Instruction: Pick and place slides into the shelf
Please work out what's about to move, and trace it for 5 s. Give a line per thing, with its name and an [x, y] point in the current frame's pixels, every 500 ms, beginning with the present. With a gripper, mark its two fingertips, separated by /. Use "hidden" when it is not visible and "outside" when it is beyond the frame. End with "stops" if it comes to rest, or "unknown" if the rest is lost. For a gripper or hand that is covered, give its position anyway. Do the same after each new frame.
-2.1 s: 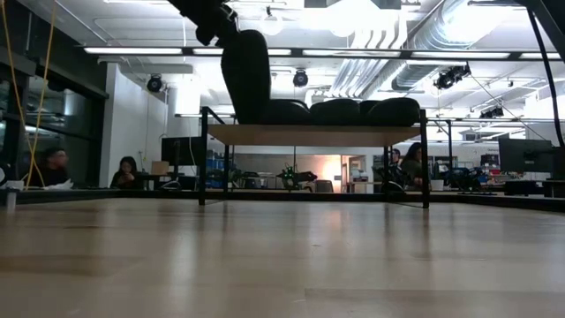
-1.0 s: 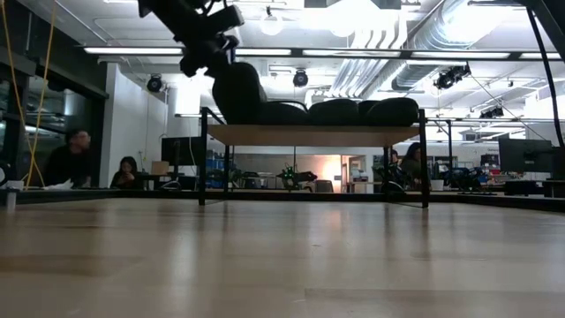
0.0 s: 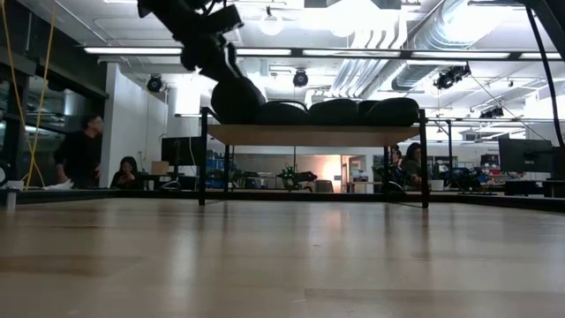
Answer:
robot's left gripper: [246, 86]/[243, 90] [246, 78]/[243, 80] [236, 48]/[237, 50] [217, 22]/[220, 19] outside outside stops
robot's right gripper: outside outside outside outside [247, 27]/[260, 48] [245, 79]/[260, 94] [248, 94]/[264, 107] [248, 79]/[264, 94] [236, 65]/[250, 82] [241, 90]/[256, 103] [247, 104]/[263, 116]

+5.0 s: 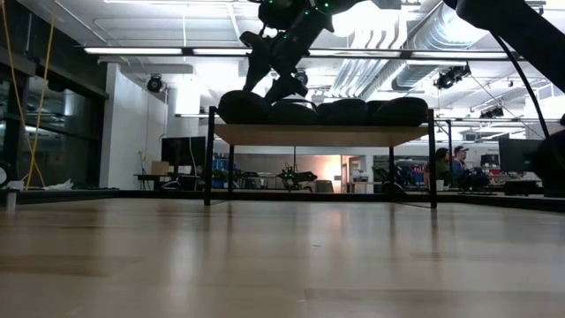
robot's right gripper: [247, 104]/[263, 116] [254, 112]/[270, 121] [240, 90]/[256, 103] [221, 68]/[236, 87] [212, 57]/[227, 79] [211, 5]/[223, 33] outside outside outside outside outside

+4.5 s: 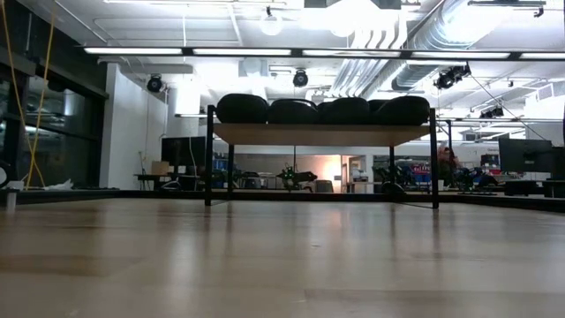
robot's left gripper: outside outside outside outside outside outside outside outside outside [139, 18]/outside [145, 36]/[135, 9]

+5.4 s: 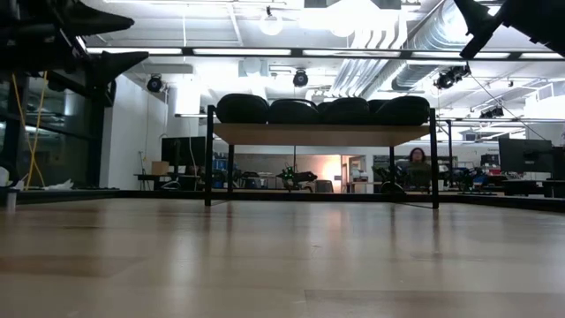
robot's left gripper: [149, 52]/[139, 25] [149, 60]/[140, 34] [145, 58]/[128, 37] [141, 67]/[121, 50] stops
robot's right gripper: outside outside/[437, 5] [435, 18]/[420, 48] [444, 64]/[425, 89] [451, 95]/[431, 116] [476, 115]/[448, 134] [472, 114]/[447, 135] stops

